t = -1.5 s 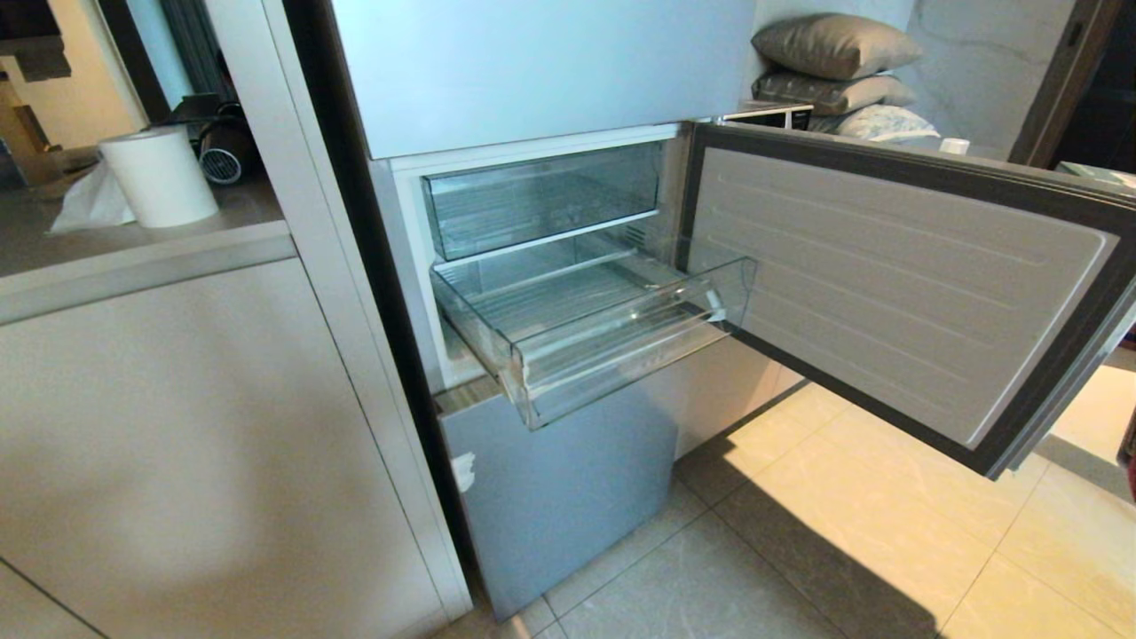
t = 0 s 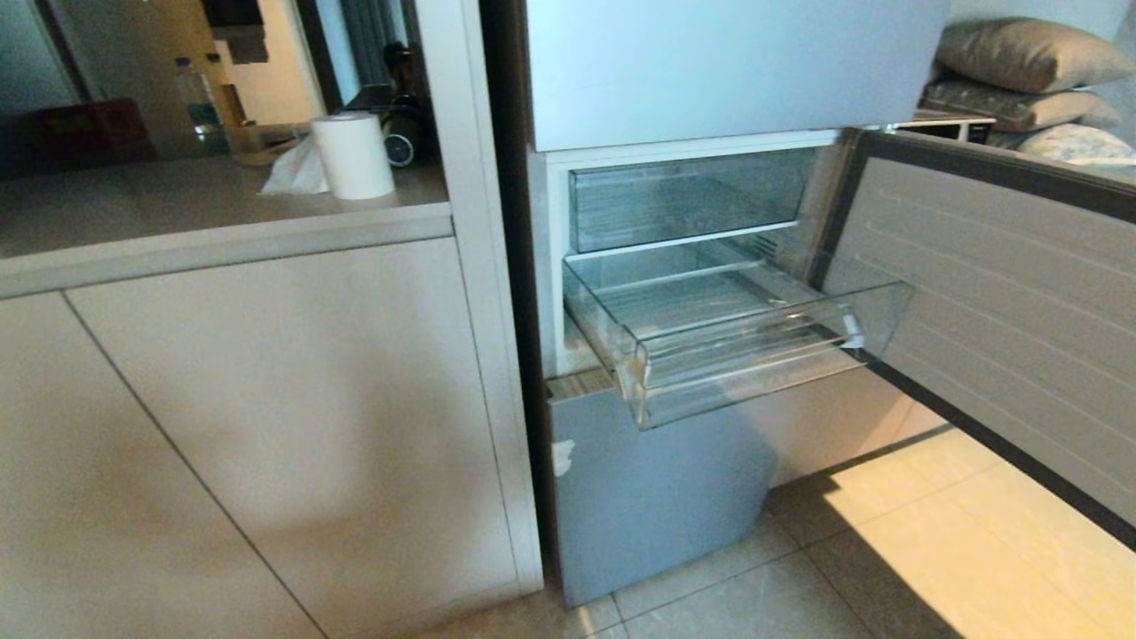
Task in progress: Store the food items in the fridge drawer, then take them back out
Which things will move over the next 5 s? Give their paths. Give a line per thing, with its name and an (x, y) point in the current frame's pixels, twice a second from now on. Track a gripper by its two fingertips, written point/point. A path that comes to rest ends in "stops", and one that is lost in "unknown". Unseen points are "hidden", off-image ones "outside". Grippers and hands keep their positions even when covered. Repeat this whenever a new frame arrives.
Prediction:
red apple: hidden hidden (1125, 595) (1012, 386) (878, 301) (822, 327) (820, 378) (822, 380) (822, 380) (816, 379) (723, 365)
clear plastic fridge drawer: (719, 327) (785, 337) (850, 347) (859, 348) (859, 348) (859, 348) (859, 348) (859, 348) (859, 348) (852, 347) (752, 335)
silver fridge door: (1015, 316) (1049, 318) (1082, 319) (1086, 319) (1086, 319) (1086, 319) (1086, 319) (1086, 319) (1086, 319) (1082, 319) (1021, 313)
robot's right gripper: outside outside (1134, 628)/outside (960, 344)/(1027, 346) (817, 279)/(866, 283) (782, 288)/(832, 296) (789, 271)/(847, 282) (944, 321)/(947, 321) (1131, 589)/(1134, 589) outside outside

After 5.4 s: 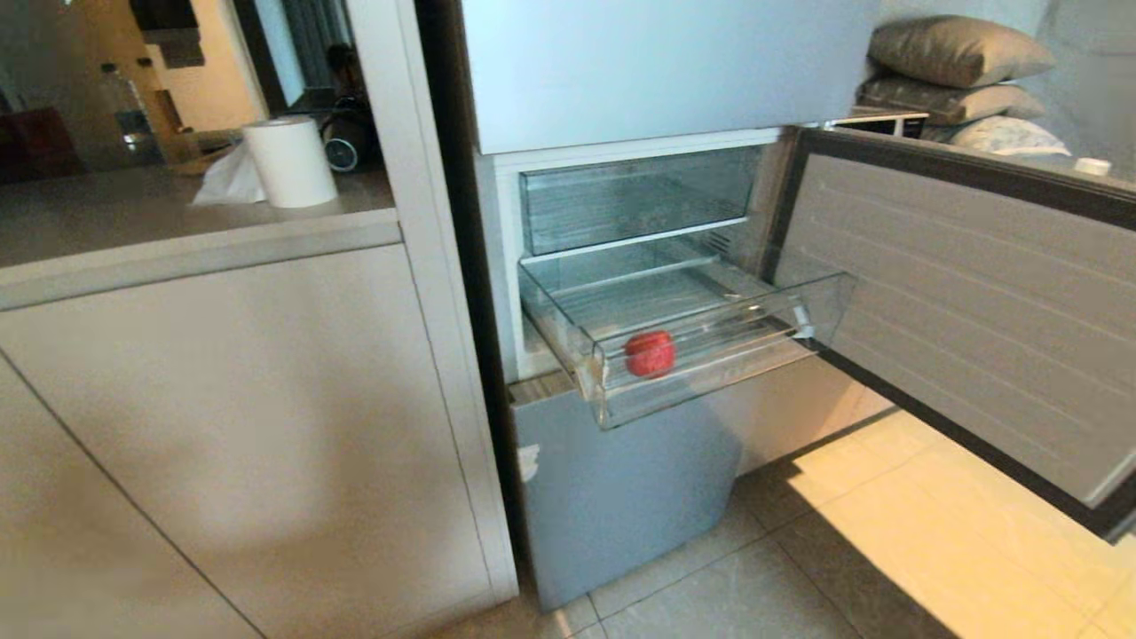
red apple: (650, 353) (515, 358) (492, 361) (486, 362) (472, 400) (461, 430) (456, 442) stops
small orange pumpkin: hidden (1065, 348) (1045, 343) (1037, 341) (1079, 372) (1112, 397) (1124, 406) stops
clear plastic fridge drawer: (671, 325) (524, 328) (500, 331) (493, 332) (482, 363) (470, 388) (465, 398) stops
silver fridge door: (973, 309) (818, 274) (791, 270) (785, 270) (809, 295) (832, 316) (841, 325) stops

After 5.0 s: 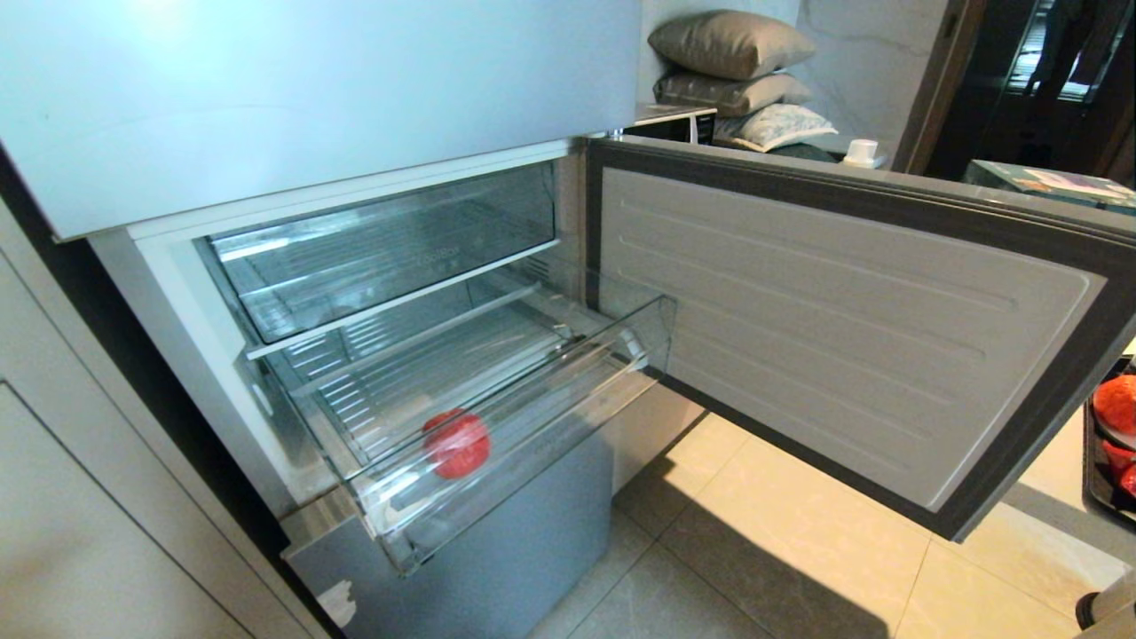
robot's right gripper: outside outside (1117, 352)/outside (1084, 368)/outside (1081, 376)/outside (1103, 359)/outside outside outside outside outside outside

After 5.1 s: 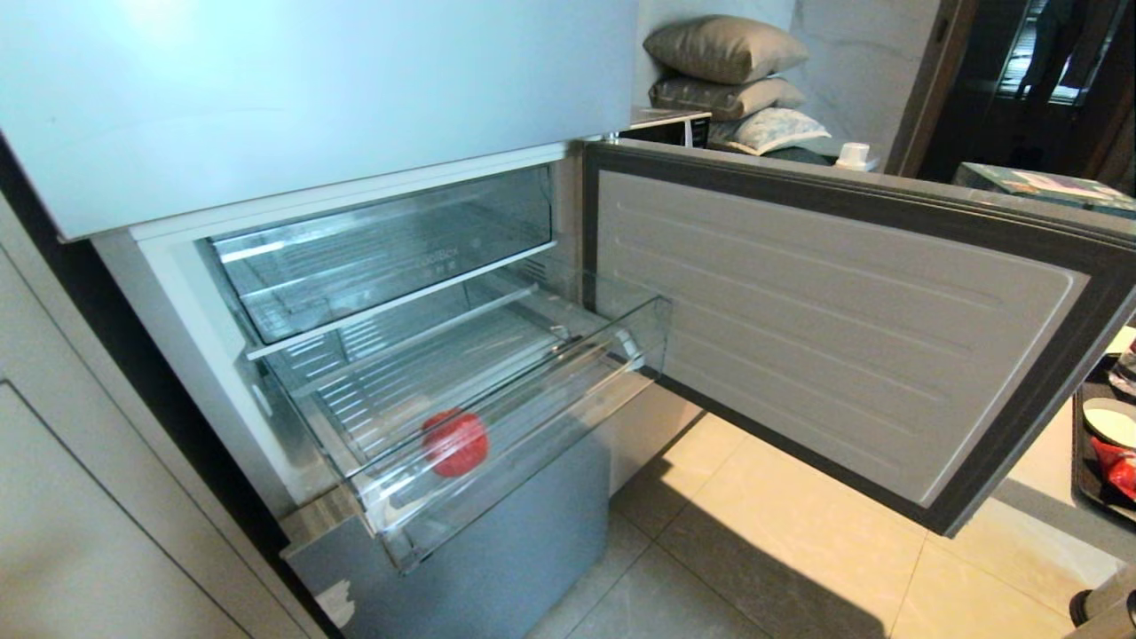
red apple: (456, 442) (584, 436) (706, 434) (780, 449) (785, 447) (785, 447) (785, 447) (785, 447) (785, 447) (785, 447) (777, 434)
small orange pumpkin: hidden hidden hidden hidden (1100, 546) (969, 389) (865, 368) (833, 389) (825, 405) (825, 405) (817, 394)
clear plastic fridge drawer: (465, 398) (610, 395) (750, 395) (839, 408) (843, 406) (843, 406) (843, 406) (843, 406) (843, 406) (843, 406) (837, 396)
silver fridge door: (834, 325) (945, 352) (1047, 375) (1087, 363) stops
robot's right gripper: outside outside outside outside (1090, 507)/outside (899, 363)/(958, 364) (816, 347)/(863, 349) (789, 349)/(848, 354) (854, 315)/(904, 319) (984, 502)/(986, 502) (899, 514)/(901, 514)

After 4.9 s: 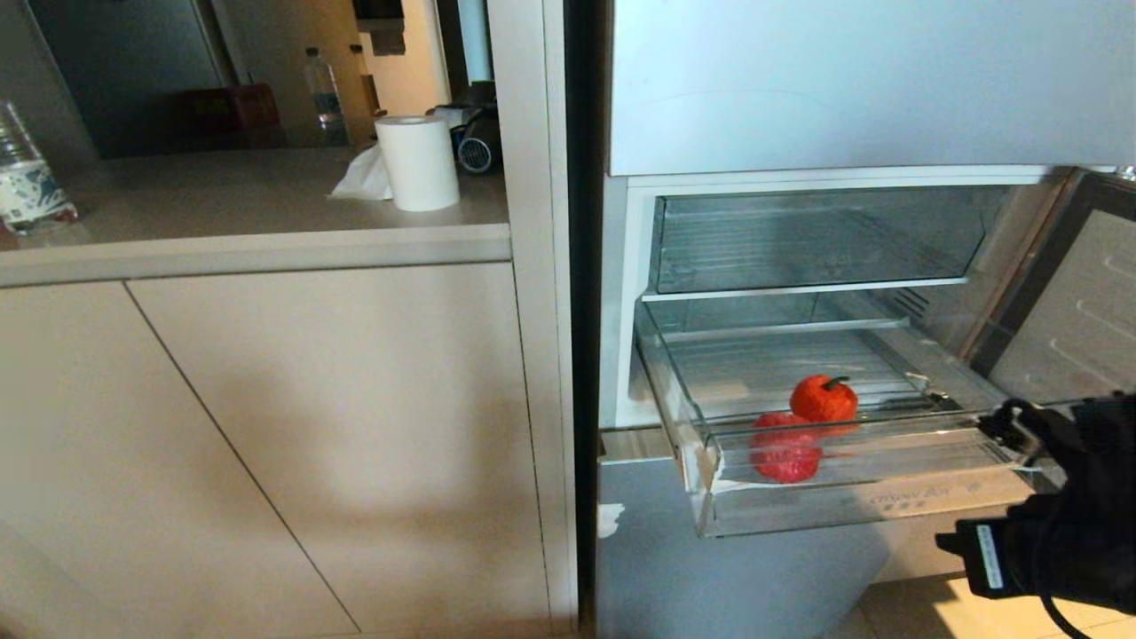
red apple: (785, 447) (755, 397) (720, 346) (712, 332) (712, 332) (710, 333) (638, 334) (506, 335) (426, 348) stops
small orange pumpkin: (825, 405) (794, 366) (760, 326) (751, 316) (751, 316) (749, 317) (676, 315) (542, 309) (463, 318) stops
clear plastic fridge drawer: (843, 406) (820, 367) (796, 331) (790, 323) (790, 323) (788, 324) (705, 323) (553, 320) (467, 328) stops
silver fridge door: (1090, 362) (1090, 362) (1090, 362) (1090, 362) (1090, 362) (1088, 363) (1045, 362) (967, 359) (884, 339) stops
robot's right gripper: (928, 529)/(930, 529) (816, 444)/(818, 445) (798, 403)/(799, 403) (933, 445)/(935, 445) outside outside outside outside outside outside outside

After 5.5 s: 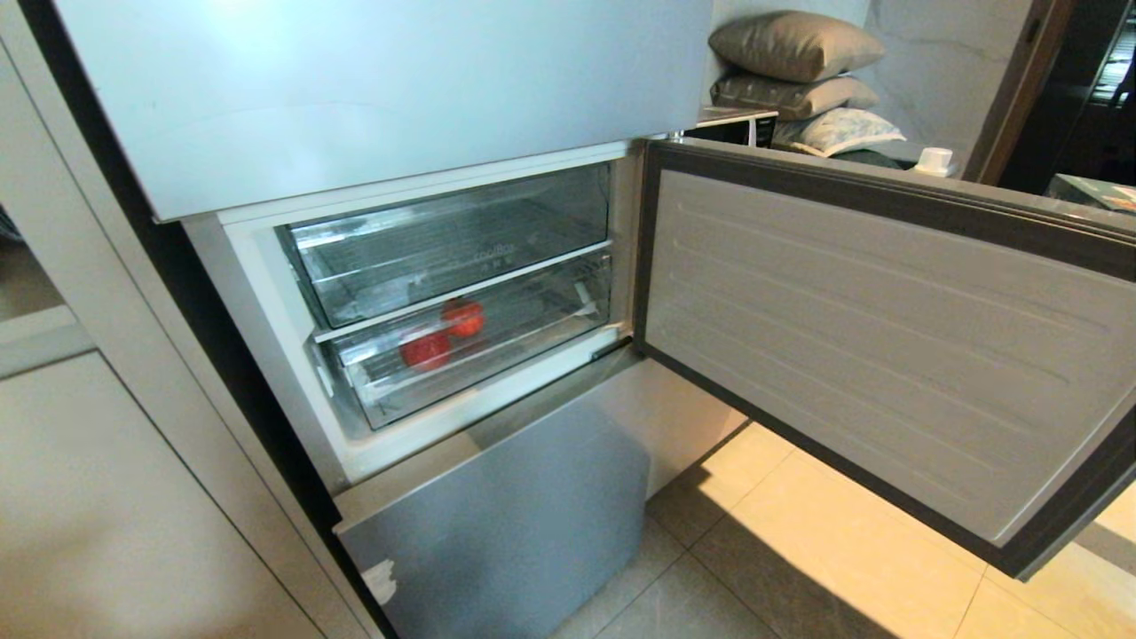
silver fridge door: (884, 339) (884, 340) (884, 350) (866, 367) (848, 385) (823, 401) (710, 398) (597, 396) (495, 367) (457, 325) (454, 318)
robot's right gripper: outside outside outside outside outside (1093, 313)/(1095, 314) (887, 322)/(889, 322) (728, 311)/(729, 312) (542, 294)/(544, 295) (531, 294)/(533, 294) (579, 287)/(581, 287)

